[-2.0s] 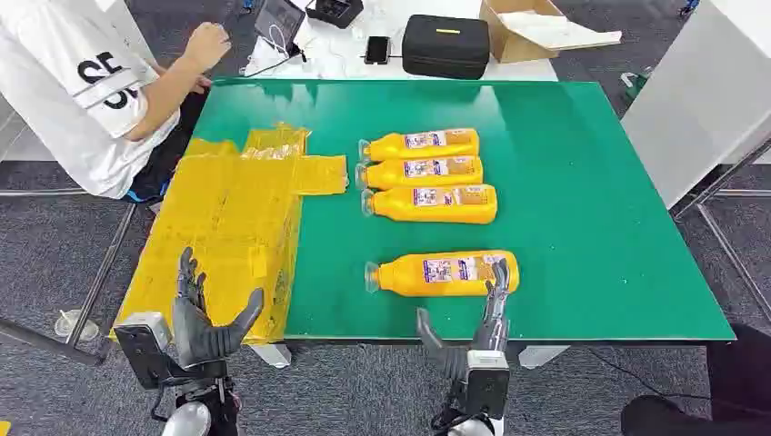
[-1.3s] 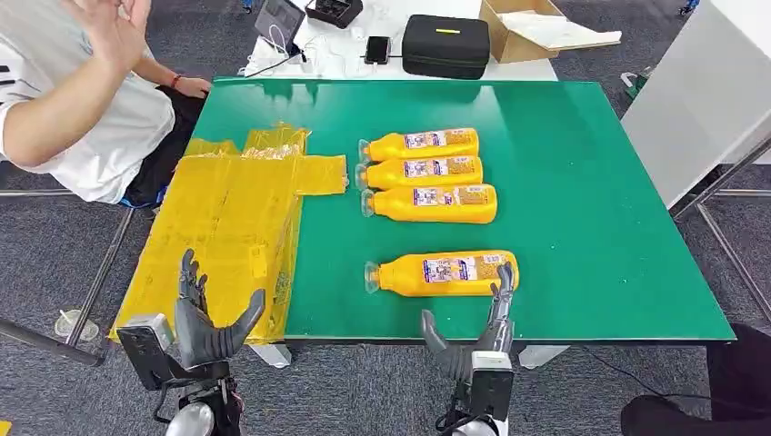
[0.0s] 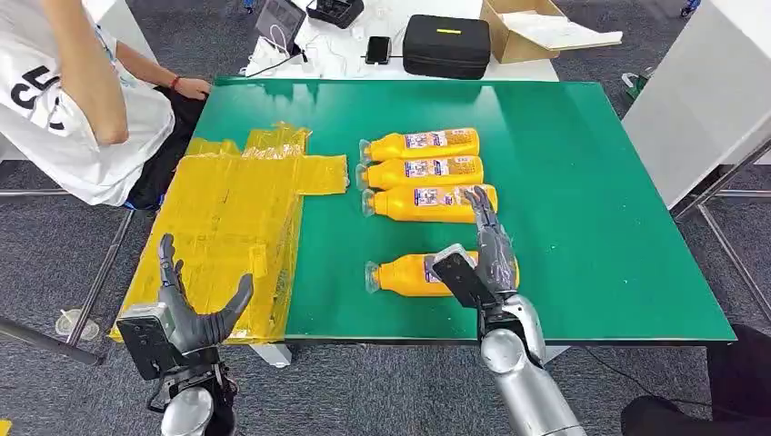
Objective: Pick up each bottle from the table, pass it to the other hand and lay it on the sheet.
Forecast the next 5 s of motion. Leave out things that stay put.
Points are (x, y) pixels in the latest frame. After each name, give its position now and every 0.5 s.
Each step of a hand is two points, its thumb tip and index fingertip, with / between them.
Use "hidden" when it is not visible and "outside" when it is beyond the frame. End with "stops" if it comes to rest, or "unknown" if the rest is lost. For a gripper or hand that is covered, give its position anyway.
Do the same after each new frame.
orange detergent bottle: (445, 273) (445, 273) (445, 273) (434, 270) (424, 267) (430, 244) (461, 193) (387, 237) (318, 271) (306, 283) (307, 290)
left robot hand: (248, 276)/(167, 236) (251, 272)/(172, 230) (254, 270)/(181, 229) (258, 269)/(186, 229) (262, 269)/(192, 229) (268, 269)/(205, 227) (278, 271)/(231, 224) (295, 279)/(265, 214) (312, 284)/(289, 217) (318, 287)/(298, 229) (322, 289)/(306, 243)
right robot hand: (441, 258)/(467, 191) (425, 296)/(436, 225) (455, 299)/(459, 228) (451, 297)/(453, 235) (446, 296)/(448, 242) (447, 282)/(461, 234) (455, 251)/(502, 206) (397, 292)/(429, 240) (341, 323)/(362, 265) (327, 335)/(346, 276) (324, 344)/(342, 285)
human hand on the left: outside (108, 2)/(128, 0) (118, 4)/(131, 8) (124, 16)/(137, 25) (129, 29)/(143, 41) (133, 39)/(147, 52) (133, 46)/(146, 57) (102, 8)/(123, 9) outside outside (92, 0)/(113, 0)

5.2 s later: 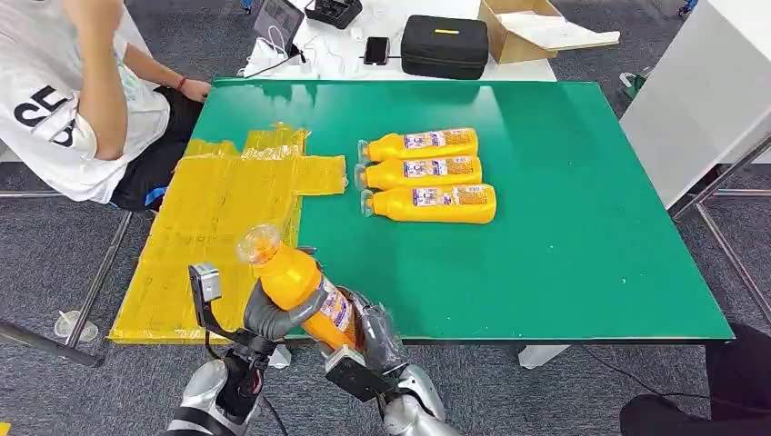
orange detergent bottle: (307, 293) (252, 259) (196, 226) (167, 217) (177, 245) (197, 259) (213, 269) (217, 270) (221, 259) (227, 202) (234, 146)
orange detergent bottle: (431, 204) (442, 232) (453, 260) (459, 277) stops
left robot hand: (323, 290)/(308, 248) (274, 253)/(240, 219) (226, 215)/(171, 190) (197, 209)/(149, 182) (200, 249)/(198, 206) (212, 271)/(226, 229) (234, 285)/(255, 241) (258, 277)/(258, 224) (263, 264)/(228, 202) (236, 258)/(182, 209) (208, 253)/(137, 215)
right robot hand: (323, 347)/(341, 288) (351, 331)/(364, 259) (378, 315)/(386, 229) (395, 305)/(399, 211) (395, 301)/(398, 208) (390, 301)/(386, 209) (383, 309)/(372, 217) (376, 305)/(366, 222) (364, 289)/(374, 227) (400, 299)/(409, 232) (436, 310)/(444, 237)
human hand on the left: (92, 0)/(113, 0) (208, 98)/(224, 105) (325, 196)/(335, 210) (356, 184)/(366, 199) (257, 7)/(277, 12) (120, 0)/(140, 0) outside outside outside outside (196, 120)/(198, 140)

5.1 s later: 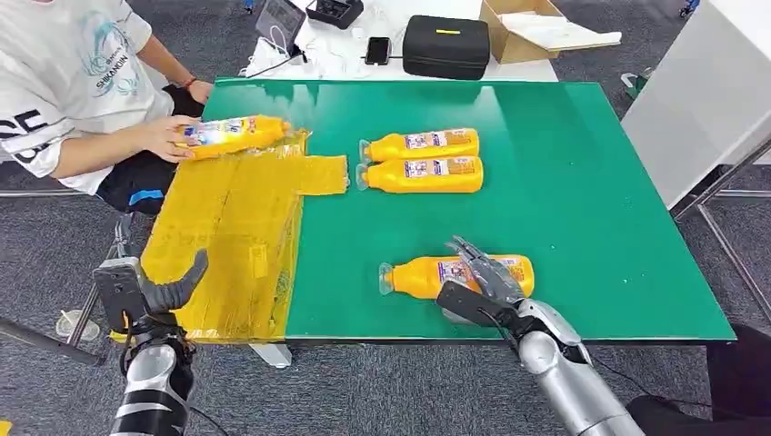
orange detergent bottle: (459, 277) (459, 277) (459, 276) (457, 265) (440, 267) (441, 231) (410, 227) (338, 261) (302, 278) (303, 287) (303, 288)
orange detergent bottle: (420, 173) (420, 173) (420, 173) (420, 173) (420, 173) (422, 174) (429, 212) (438, 267) stops
left robot hand: (202, 252)/(128, 217) (210, 257)/(146, 212) (216, 260)/(146, 223) (225, 257)/(158, 220) (229, 258)/(164, 223) (260, 262)/(219, 212) (287, 271)/(263, 209) (305, 284)/(288, 211) (312, 290)/(302, 210) (311, 297)/(304, 221) (312, 295)/(303, 232)
right robot hand: (443, 312)/(451, 238) (466, 308)/(477, 237) (487, 310)/(490, 237) (488, 297)/(492, 247) (475, 305)/(479, 252) (461, 282)/(489, 231) (425, 284)/(462, 232) (365, 314)/(390, 258) (330, 332)/(350, 273) (322, 344)/(341, 284) (322, 345)/(341, 285)
human hand on the left: (196, 120)/(198, 140) (193, 130)/(204, 105) (127, 31)/(142, 42) (122, 31)/(142, 34) (130, 39)/(149, 41) (283, 118)/(296, 128) (368, 203)/(378, 218) (358, 223)/(370, 239) (268, 122)/(285, 132) (135, 49)/(151, 51) (130, 47)/(147, 50)

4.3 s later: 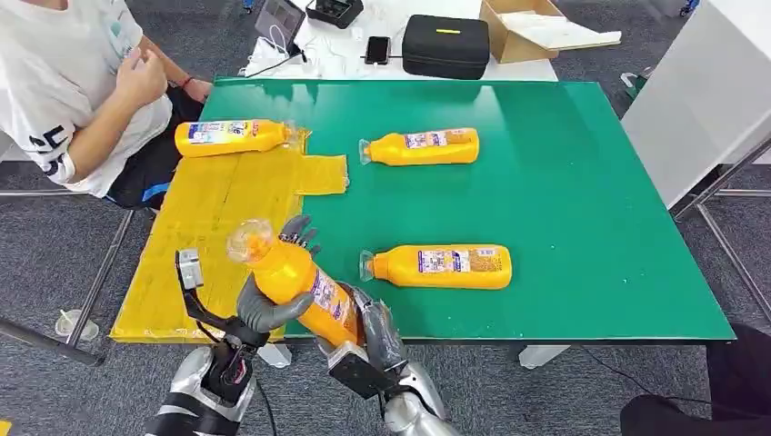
orange detergent bottle: (302, 287) (303, 288) (303, 289) (290, 277) (266, 256) (225, 233) (190, 223) (200, 246) (209, 260) (217, 262) (219, 263)
orange detergent bottle: (420, 147) (420, 147) (420, 147) (420, 147) (420, 147) (420, 147) (420, 147) (420, 147) (426, 172) (432, 211) (431, 214)
left robot hand: (311, 297)/(305, 217) (311, 295)/(303, 228) (312, 293)/(302, 239) (303, 276)/(287, 231) (287, 249)/(264, 211) (253, 223)/(192, 207) (226, 236)/(213, 191) (231, 265)/(243, 222) (236, 278)/(250, 237) (248, 275)/(255, 231) (255, 267)/(246, 218)
right robot hand: (322, 343)/(341, 283) (322, 344)/(341, 285) (322, 345)/(341, 286) (331, 328)/(350, 263) (345, 300)/(366, 225) (389, 296)/(388, 203) (409, 280)/(416, 187) (407, 280)/(414, 187) (401, 283)/(404, 191) (393, 286)/(388, 197) (375, 272)/(374, 203)
human hand on the left: (137, 49)/(153, 52) (132, 48)/(148, 51) (127, 46)/(144, 50) (126, 46)/(143, 50) (127, 47)/(144, 52) (127, 47)/(145, 52) (126, 45)/(144, 48) (241, 63)/(257, 65) (381, 165)/(391, 177) (378, 193)/(386, 213) (273, 131)/(284, 149)
second person's hand: outside outside outside outside outside (769, 388)/(759, 403) (759, 381)/(746, 401) (752, 382)/(736, 403) (754, 383)/(744, 402) outside outside

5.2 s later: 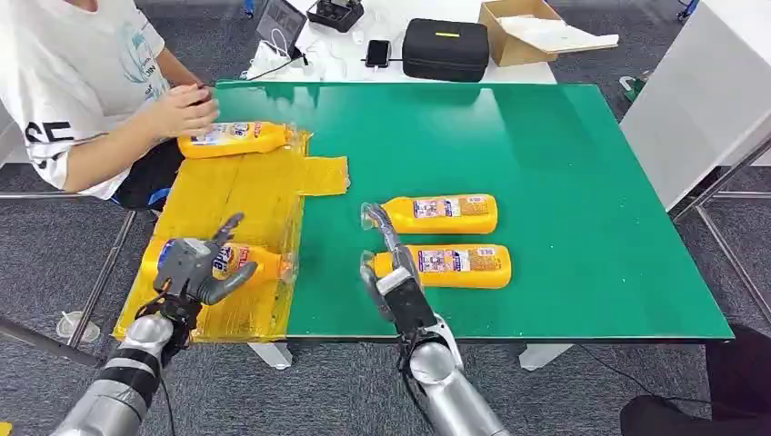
orange detergent bottle: (219, 263) (229, 214) (239, 166) (241, 158) (241, 158) (241, 158) (241, 158) (240, 155) stops
orange detergent bottle: (438, 266) (438, 266) (438, 266) (438, 265) (438, 265) (437, 260) (423, 257) (399, 213) (473, 196) (394, 236) (298, 275)
orange detergent bottle: (431, 214) (431, 214) (431, 214) (431, 214) (436, 200) (438, 194) stops
left robot hand: (253, 265)/(240, 216) (228, 252)/(187, 208) (204, 238)/(134, 200) (207, 238)/(139, 200) (217, 239)/(153, 202) (225, 239)/(166, 203) (231, 238)/(173, 204) (240, 246)/(190, 214) (276, 266)/(254, 213) (304, 285)/(294, 219) (319, 293)/(312, 223)
right robot hand: (365, 263)/(369, 206) (392, 275)/(401, 213) (418, 288)/(432, 220) (419, 288)/(431, 219) (456, 291)/(454, 227) (471, 289)/(464, 232) (457, 291)/(455, 238) (423, 264)/(445, 208) (459, 251)/(513, 214) (396, 289)/(440, 249) (320, 332)/(346, 276)
human hand on the left: (204, 90)/(217, 105) (204, 119)/(210, 132) (205, 147)/(202, 159) (363, 172)/(379, 190) (333, 124)/(349, 133) (210, 75)/(230, 79) (169, 69)/(189, 80) (195, 118)/(222, 130) (201, 116)/(222, 130) (193, 77)/(211, 88) (169, 65)/(181, 69)
human hand on the right: (214, 89)/(212, 100) (215, 87)/(213, 98) (216, 85)/(213, 96) (214, 87)/(212, 98) (214, 87)/(212, 98) (215, 87)/(213, 98) (216, 86)/(213, 97) (217, 82)/(214, 93) (216, 83)/(213, 94) (216, 82)/(213, 93) (233, 42)/(236, 29)

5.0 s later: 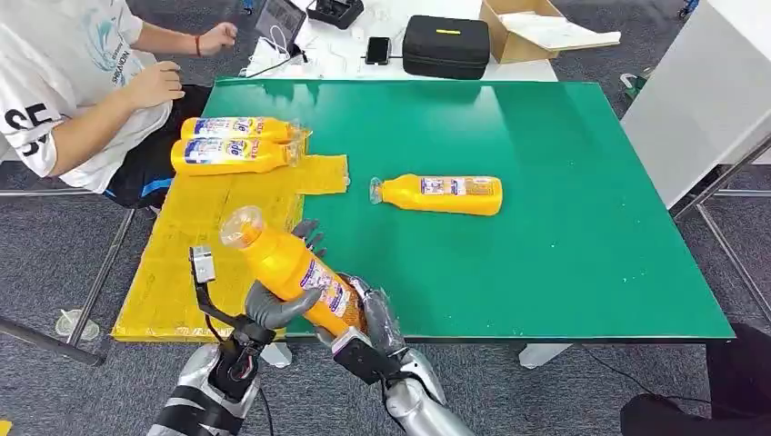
orange detergent bottle: (298, 275) (294, 281) (294, 281) (293, 281) (289, 277) (202, 214) (166, 203) (175, 222) (191, 245) (206, 269) (209, 269)
orange detergent bottle: (438, 194) (438, 194) (438, 194) (438, 194) (438, 194) (438, 194) (458, 237) (460, 252) (456, 257) stops
left robot hand: (319, 293)/(312, 223) (317, 299)/(312, 230) (313, 296)/(309, 243) (309, 292)/(304, 252) (302, 286)/(298, 244) (230, 217)/(180, 184) (187, 215)/(171, 168) (197, 235)/(193, 183) (218, 254)/(214, 203) (239, 273)/(235, 223) (238, 269)/(238, 222)
right robot hand: (320, 332)/(346, 276) (313, 340)/(339, 282) (313, 340)/(338, 283) (312, 340)/(338, 279) (308, 339)/(339, 265) (379, 292)/(391, 214) (416, 278)/(430, 186) (416, 277)/(427, 184) (410, 277)/(416, 187) (404, 277)/(405, 190) (400, 270)/(403, 195)
human hand on the left: (169, 65)/(181, 69) (161, 69)/(176, 72) (159, 73)/(173, 75) (154, 78)/(168, 77) (139, 79)/(154, 78) (340, 161)/(353, 153) (412, 222)/(416, 240) (340, 188)/(348, 209) (242, 133)/(259, 149) (145, 78)/(170, 89) (157, 167)/(160, 186)
human hand on the right: (233, 42)/(236, 29) (260, 23)/(265, 2) (258, 24)/(264, 3) (257, 24)/(262, 3) (257, 23)/(261, 2) (259, 20)/(261, 1) (258, 20)/(261, 1) (246, 38)/(248, 27) (231, 60)/(232, 60) (217, 82)/(216, 93) (219, 83)/(217, 93)
second person's hand: outside outside outside outside outside (754, 367)/(747, 382) (744, 379)/(729, 385) outside outside outside outside

